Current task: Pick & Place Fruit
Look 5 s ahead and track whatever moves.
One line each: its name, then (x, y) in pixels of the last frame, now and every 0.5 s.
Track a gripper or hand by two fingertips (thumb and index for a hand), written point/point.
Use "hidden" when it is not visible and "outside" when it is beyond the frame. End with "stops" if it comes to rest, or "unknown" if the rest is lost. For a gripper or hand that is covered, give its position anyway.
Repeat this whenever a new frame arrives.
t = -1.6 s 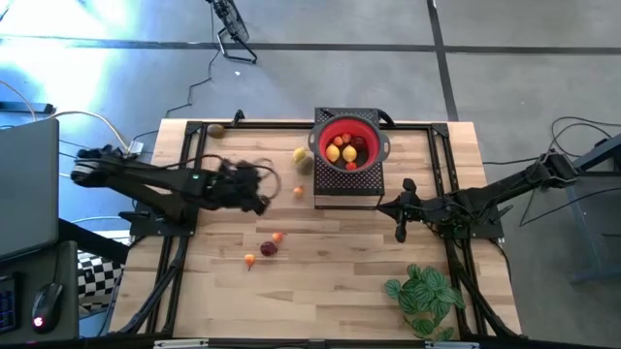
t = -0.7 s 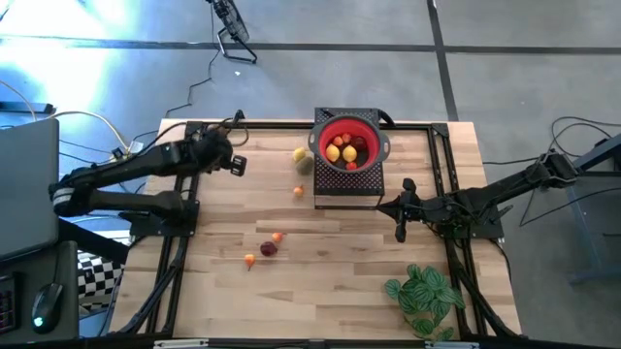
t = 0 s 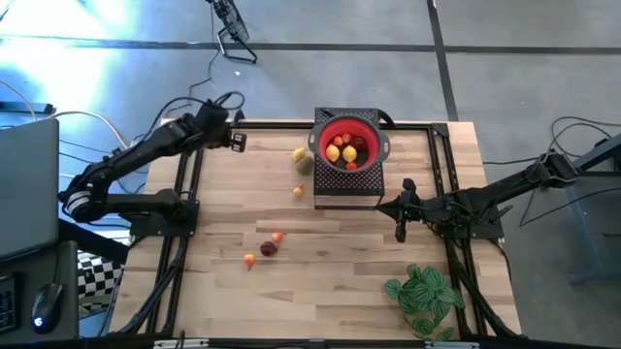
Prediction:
human hand: outside outside outside outside outside (193, 316)/(175, 312) (195, 310)/(177, 306) (195, 308)/(177, 305) (201, 307)/(183, 303) (208, 307)/(189, 302) (212, 312)/(195, 307)
robot's left gripper: (230, 132)/(230, 132) (232, 130)/(232, 130) (225, 133)/(225, 133) (211, 127)/(211, 127) (216, 121)/(219, 126) (207, 117)/(220, 120) (212, 110)/(212, 110) (210, 111)/(210, 111) (214, 110)/(214, 110) (221, 112)/(221, 112) (216, 115)/(216, 115)

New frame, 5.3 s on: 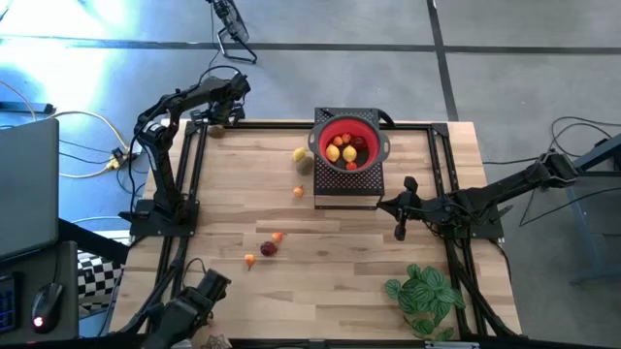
brown kiwi: (215, 131) (213, 137) (210, 144) (210, 145) (210, 145) (210, 148) (226, 148) (230, 146) (235, 144) (243, 144) (251, 146)
human hand: (211, 320)/(194, 314) (214, 323)/(197, 319) outside (206, 342)/(190, 335) (206, 343)/(190, 336) outside outside outside outside outside outside
robot's left gripper: (213, 121)/(213, 121) (216, 129)/(216, 129) (232, 147)/(232, 147) (207, 131)/(207, 131) (203, 132)/(203, 132) (207, 148)/(207, 148) (225, 159)/(225, 159) (222, 135)/(222, 135) (217, 127)/(217, 127) (233, 133)/(233, 133) (240, 141)/(240, 141)

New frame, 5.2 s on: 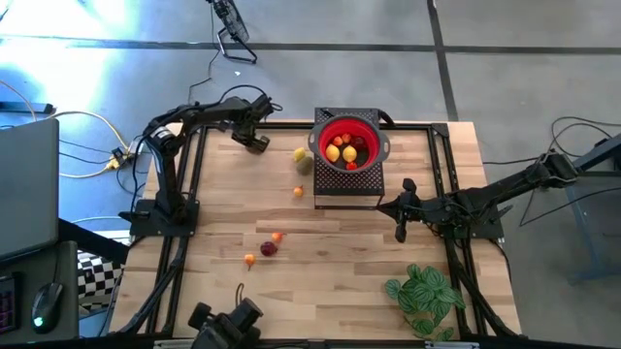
brown kiwi: (254, 146) (260, 149) (263, 150) (263, 150) (263, 150) (263, 150) (263, 150) (264, 150) (265, 151) stops
human hand: outside outside outside outside (206, 345)/(198, 333) (208, 345)/(202, 331) (212, 346)/(208, 332) (216, 347)/(212, 332) (218, 344)/(213, 327) (222, 342)/(216, 324) (225, 341)/(220, 326)
robot's left gripper: (243, 143)/(243, 143) (248, 145)/(248, 145) (242, 132)/(242, 132) (257, 129)/(257, 129) (254, 125)/(260, 138) (259, 127)/(266, 146) (258, 141)/(263, 160) (259, 139)/(264, 159) (258, 144)/(262, 163) (266, 142)/(271, 161) (264, 147)/(270, 164)

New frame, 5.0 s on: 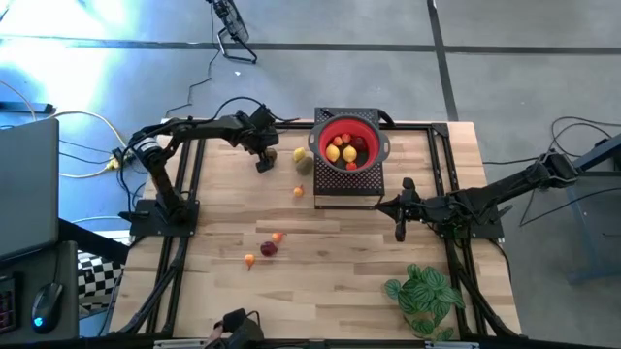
brown kiwi: (269, 154) (269, 154) (269, 154) (269, 154) (270, 153) (271, 152) (275, 138) (282, 115) (303, 114) (332, 117) (348, 124)
robot's left gripper: (264, 146)/(271, 163) (264, 149)/(270, 167) (265, 151)/(270, 165) (266, 153)/(270, 163) (267, 151)/(273, 161) (267, 149)/(276, 156) (267, 137)/(277, 144) (279, 112)/(289, 118) (309, 106)/(315, 116) (334, 109)/(342, 123) (349, 116)/(358, 129)

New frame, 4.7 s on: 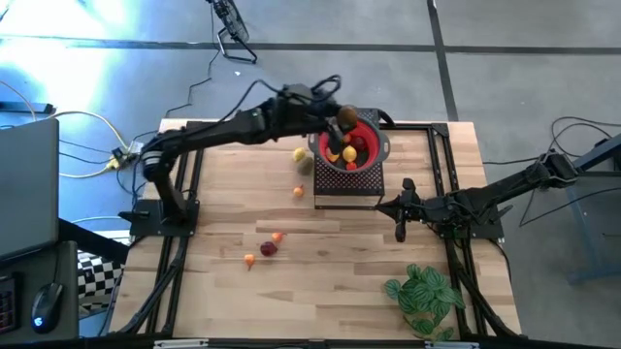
brown kiwi: (346, 117) (350, 128) (353, 138) (354, 142) (353, 142) (349, 146) stops
red strawberry: (351, 166) hidden hidden hidden hidden hidden hidden (363, 156) stops
robot's left gripper: (349, 109)/(357, 122) (348, 121)/(356, 134) (346, 128)/(354, 141) (348, 134)/(356, 146) (351, 129)/(361, 144) (353, 124)/(363, 141) (343, 112)/(354, 131) (319, 114)/(328, 132) (313, 169)/(315, 177) (322, 210)/(322, 210) (322, 213)/(322, 213)

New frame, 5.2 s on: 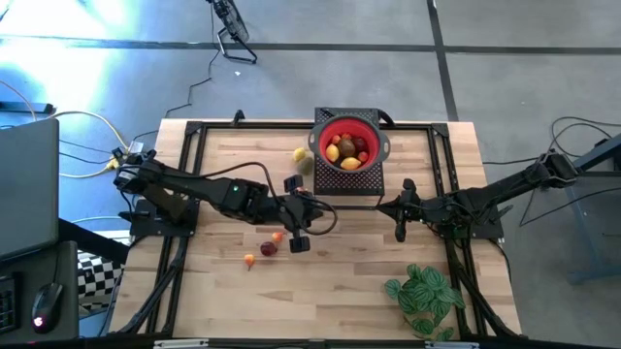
robot's left gripper: (322, 213)/(322, 213) (332, 210)/(332, 210) (333, 208)/(333, 208) (329, 205)/(329, 205) (306, 198)/(306, 199) (282, 190)/(282, 191) (276, 188)/(276, 189) stops

